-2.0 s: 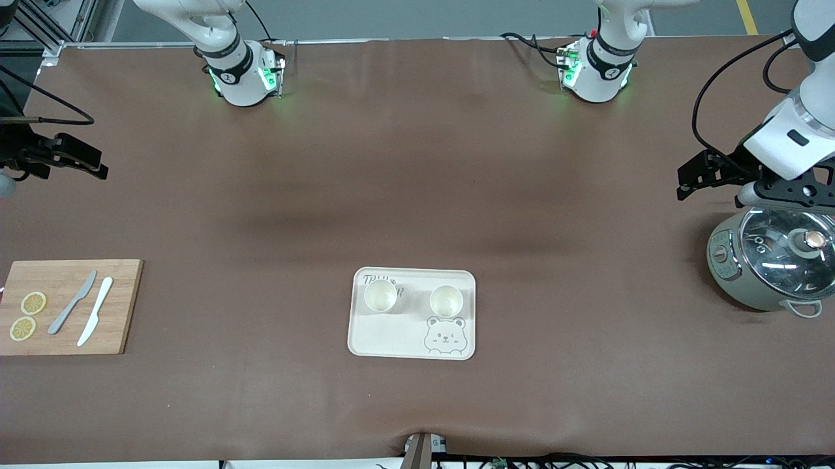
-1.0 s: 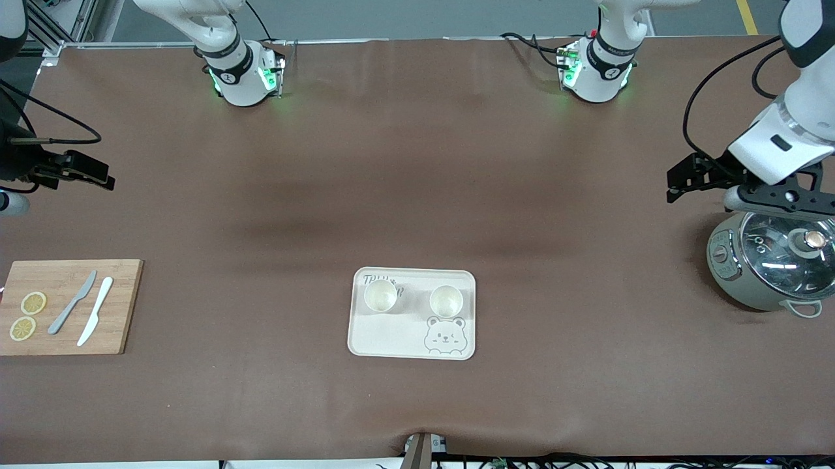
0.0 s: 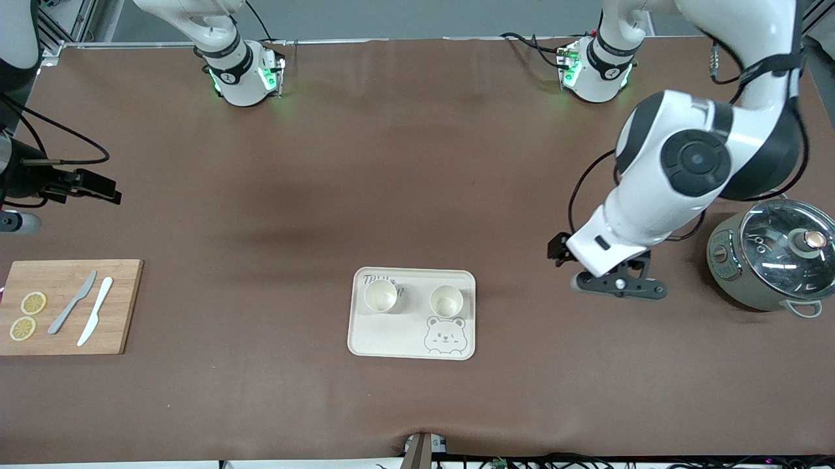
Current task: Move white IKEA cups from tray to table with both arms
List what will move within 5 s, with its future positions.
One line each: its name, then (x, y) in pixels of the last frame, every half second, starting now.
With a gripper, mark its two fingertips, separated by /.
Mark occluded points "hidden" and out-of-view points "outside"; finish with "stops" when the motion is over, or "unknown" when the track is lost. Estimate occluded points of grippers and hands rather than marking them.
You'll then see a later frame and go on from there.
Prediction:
robot's left gripper: (560, 262)/(608, 268) (511, 281)/(556, 288) (478, 295)/(519, 300) (460, 306)/(500, 311) (451, 306)/(489, 311) (445, 306)/(482, 310) (442, 308)/(478, 313) (438, 306)/(474, 311) (449, 310)/(464, 312) (455, 313)/(456, 313) (461, 317)/(463, 317)
robot's right gripper: (68, 198)/(118, 199) (78, 209)/(126, 210) (81, 214)/(128, 215) (97, 222)/(142, 223) (121, 217)/(162, 224) (150, 216)/(189, 227) (176, 219)/(213, 233) (197, 224)/(233, 240) (237, 230)/(270, 250) (260, 237)/(288, 262) (290, 245)/(314, 273)

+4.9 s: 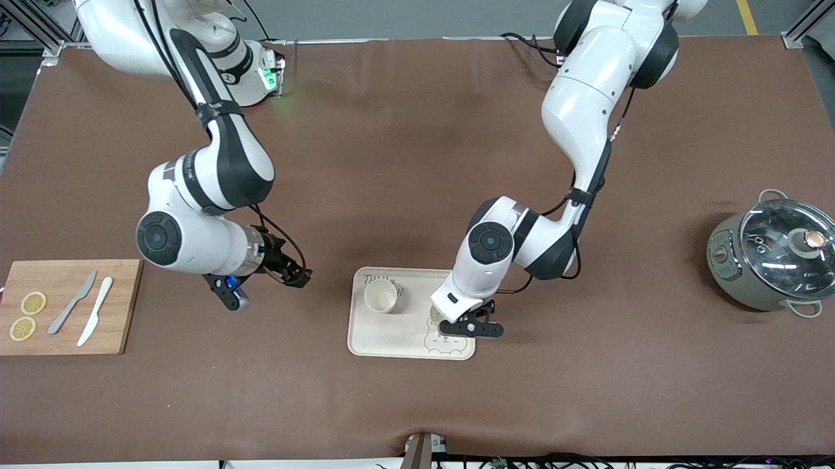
white cup: (446, 309) (500, 299) (549, 275) (577, 253) (596, 238) (597, 231) (592, 232) stops
white cup: (381, 296) (381, 296) (381, 296) (381, 296) (381, 296) (381, 296) (381, 296) (377, 296) (350, 294) (306, 286) (250, 275)
robot's left gripper: (457, 317)/(459, 317) (502, 311)/(503, 311) (563, 281)/(565, 281) (591, 258)/(592, 258) (607, 243)/(608, 243) (608, 237)/(610, 237) (601, 237)/(602, 237) (599, 239)/(600, 239) (597, 239)/(599, 239) (592, 239)/(605, 242) (584, 235)/(617, 243)
robot's right gripper: (283, 244)/(308, 272) (316, 253)/(336, 284) (335, 253)/(354, 284) (351, 257)/(367, 288) (362, 261)/(377, 293) (367, 263)/(380, 290) (375, 277)/(379, 286) (375, 286)/(375, 287) (344, 284)/(345, 284) (298, 274)/(299, 275) (233, 266)/(234, 267)

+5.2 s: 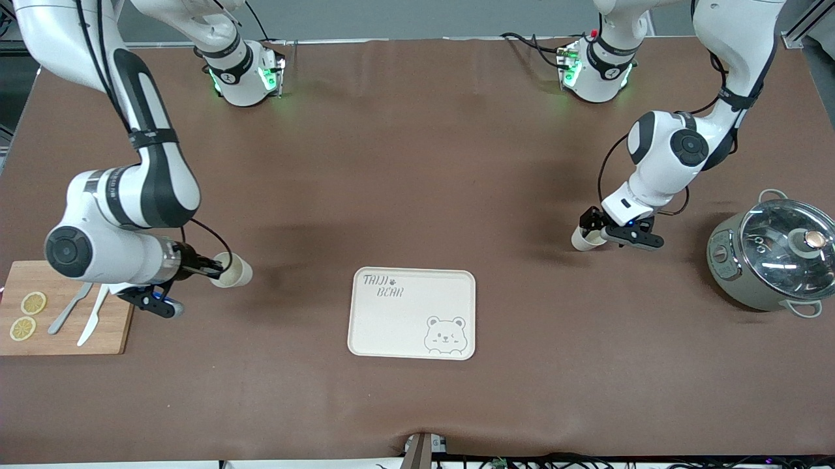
white cup: (232, 271) (205, 272) (187, 264) stops
robot's left gripper: (584, 235)/(618, 243) (596, 232)/(632, 240) (612, 223)/(651, 230) (619, 215)/(664, 220) (615, 204)/(665, 207) (612, 207)/(662, 209) (627, 205)/(678, 207) (649, 204)/(701, 208) (657, 199)/(710, 205) stops
robot's right gripper: (218, 265)/(219, 265) (189, 269)/(190, 269) (170, 263)/(171, 263) (171, 262)/(172, 262) (158, 256)/(177, 256) (136, 252)/(170, 252) (112, 262)/(150, 261) (107, 267)/(150, 261) (94, 263)/(142, 254) (55, 231)/(107, 224) (54, 194)/(106, 193)

